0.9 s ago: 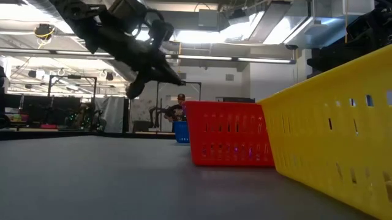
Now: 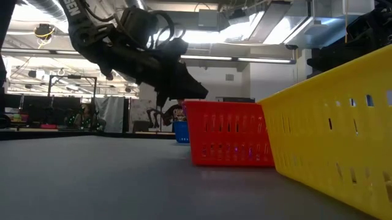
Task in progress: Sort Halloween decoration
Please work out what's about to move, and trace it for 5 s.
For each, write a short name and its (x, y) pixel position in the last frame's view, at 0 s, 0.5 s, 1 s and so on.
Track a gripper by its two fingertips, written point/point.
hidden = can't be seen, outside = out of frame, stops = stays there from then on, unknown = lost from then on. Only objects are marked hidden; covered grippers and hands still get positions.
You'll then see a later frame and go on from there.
robot's left gripper: (205, 95)/(206, 94) (209, 83)/(211, 79) (202, 33)/(202, 31) (166, 38)/(166, 38) (125, 53)/(125, 53) (117, 49)/(117, 49) (106, 16)/(106, 16) outside (95, 39)/(95, 39) (101, 51)/(101, 51) (101, 50)/(101, 50)

